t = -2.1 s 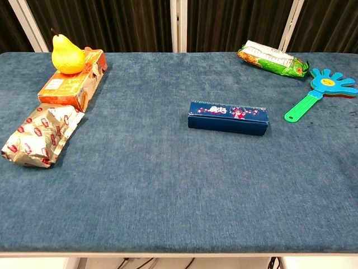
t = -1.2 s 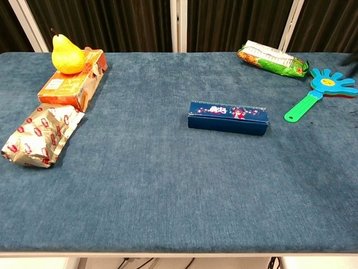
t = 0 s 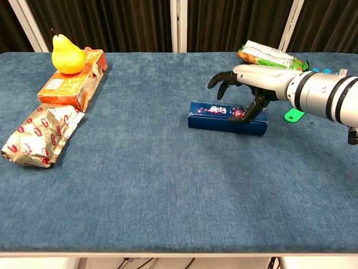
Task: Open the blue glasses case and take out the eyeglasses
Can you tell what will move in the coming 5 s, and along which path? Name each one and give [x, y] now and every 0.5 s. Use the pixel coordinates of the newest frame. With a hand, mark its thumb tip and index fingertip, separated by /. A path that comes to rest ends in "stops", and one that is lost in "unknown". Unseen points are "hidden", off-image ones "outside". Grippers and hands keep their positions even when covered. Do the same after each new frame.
blue glasses case: [228, 118] [228, 118] [233, 118] [242, 117] [241, 115] [241, 116] [234, 109] [235, 103] [236, 104] [236, 108] [215, 121]
wire-frame eyeglasses: hidden hidden hidden hidden hidden hidden hidden hidden hidden [219, 106] [199, 110]
five-fingered robot hand: [229, 119]/[209, 87] [226, 120]/[206, 92] [230, 116]/[212, 101] [239, 101]/[221, 100] [223, 89]/[203, 67] [243, 132]/[211, 80] [213, 117]/[190, 72] [209, 94]/[192, 59] [247, 103]/[221, 79] [241, 115]/[213, 90] [187, 115]/[165, 90]

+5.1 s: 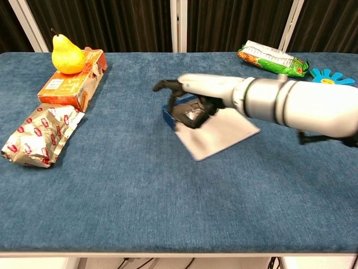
blue glasses case: [210, 124] [204, 123] [204, 123] [204, 123] [204, 121] [206, 112] [212, 111] [211, 106] [211, 111] stops
wire-frame eyeglasses: [195, 111] [192, 109] [192, 109] [192, 109] [192, 106] [195, 99] [206, 103] [213, 113] [216, 123] stops
five-fingered robot hand: [174, 114]/[154, 90] [197, 90]/[175, 62] [202, 99]/[186, 86] [198, 102]/[186, 96] [195, 98]/[186, 92] [196, 88]/[187, 83] [205, 85]/[195, 79] [204, 81]/[196, 75] [200, 94]/[185, 59] [209, 113]/[196, 86] [218, 128]/[210, 118]

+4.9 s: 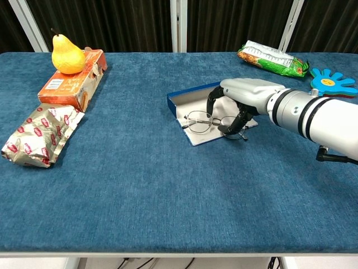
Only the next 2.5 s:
wire-frame eyeglasses: [216, 124] [218, 127] [213, 122] [173, 152] [165, 168] [166, 171]
five-fingered robot hand: [219, 128]/[209, 117] [218, 126]/[214, 122] [213, 120]/[209, 118] [173, 148]/[168, 147] [220, 113]/[192, 75] outside

